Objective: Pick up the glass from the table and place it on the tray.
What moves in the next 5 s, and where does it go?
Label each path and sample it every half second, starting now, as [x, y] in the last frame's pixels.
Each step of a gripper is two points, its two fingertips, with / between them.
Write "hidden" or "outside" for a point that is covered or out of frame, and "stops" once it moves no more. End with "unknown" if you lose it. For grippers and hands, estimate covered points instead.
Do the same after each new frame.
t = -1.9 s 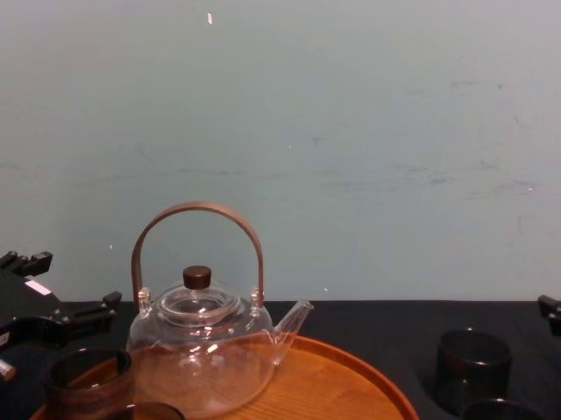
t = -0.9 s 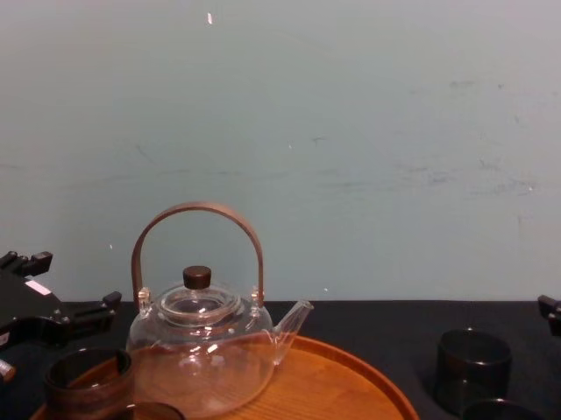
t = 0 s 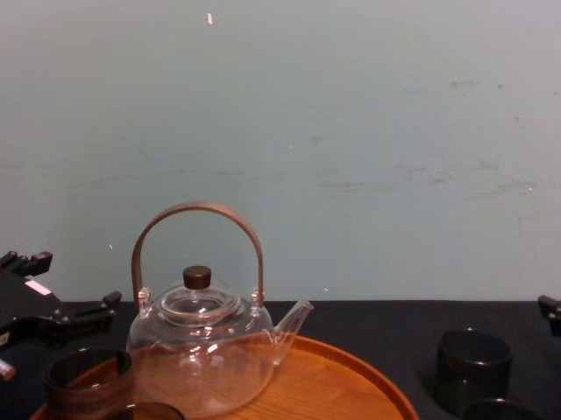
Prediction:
right gripper: [542, 303]/[559, 269] [543, 302]/[559, 268] [550, 289]/[559, 255] outside outside outside outside outside outside outside [487, 418]/[506, 399]

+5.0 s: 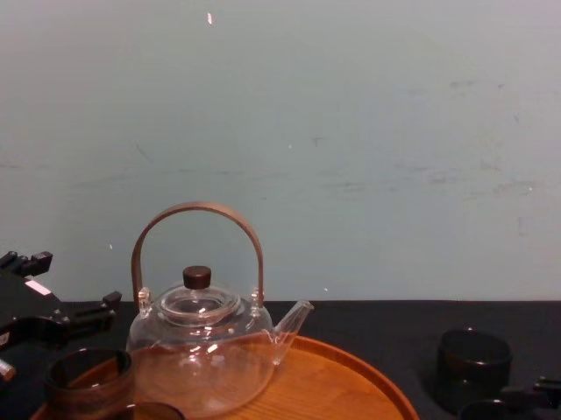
dark tinted glass: [500, 417] [500, 417] [500, 417] [500, 408] [472, 378] [394, 377] [329, 397] [309, 413] [304, 418] stops
right gripper: [485, 418]/[504, 398] [485, 418]/[505, 399] [485, 418]/[505, 399] [484, 414]/[507, 371] [456, 374]/[478, 318] [372, 377]/[396, 316] [303, 413]/[333, 347] [284, 418]/[315, 386] [280, 418]/[311, 405] [278, 418]/[312, 407] [291, 418]/[326, 406]

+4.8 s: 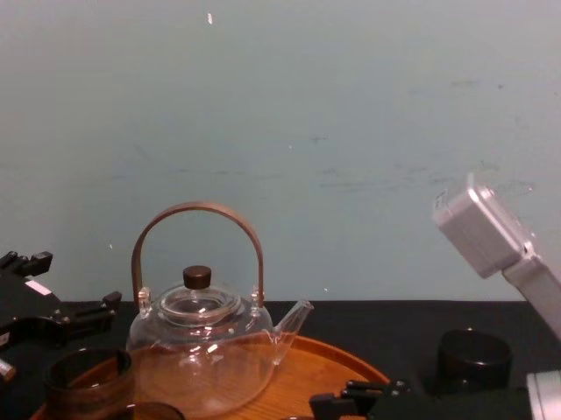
right gripper: [276, 418]/[313, 406] [308, 418]/[341, 405] [340, 418]/[370, 404] [400, 418]/[426, 392] [487, 415]/[513, 365] [509, 394]/[550, 350] [505, 381]/[553, 345] [482, 377]/[529, 342] [458, 373]/[504, 339] [443, 370]/[489, 338] [441, 369]/[486, 338]

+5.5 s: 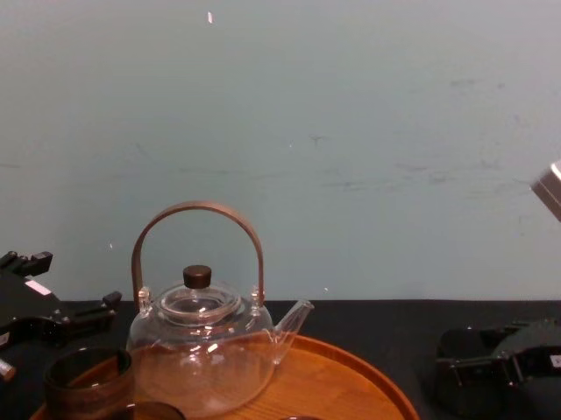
dark tinted glass: [473, 374] [467, 347] [422, 323] [366, 337] [344, 363] [338, 385] stops
right gripper: [439, 367]/[483, 339] [435, 343]/[477, 311] [393, 321]/[429, 284] [336, 336]/[370, 293] [313, 367]/[347, 321] [309, 394]/[343, 348] [309, 396]/[344, 350] [309, 398]/[345, 347] [315, 396]/[350, 346] [385, 393]/[415, 341] [457, 357]/[496, 315]

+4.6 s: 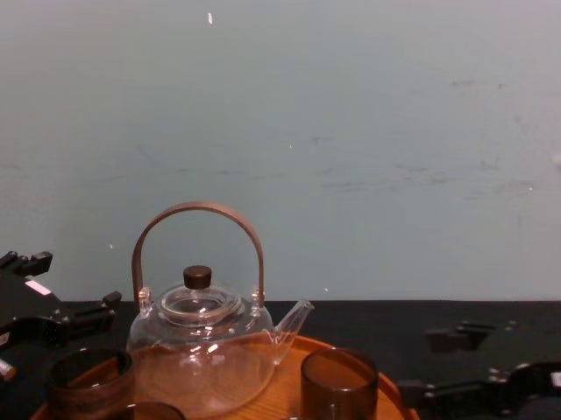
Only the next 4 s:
right gripper: [401, 392]/[430, 340] [472, 348]/[513, 309] [481, 346]/[532, 312] [488, 344]/[548, 314] stops

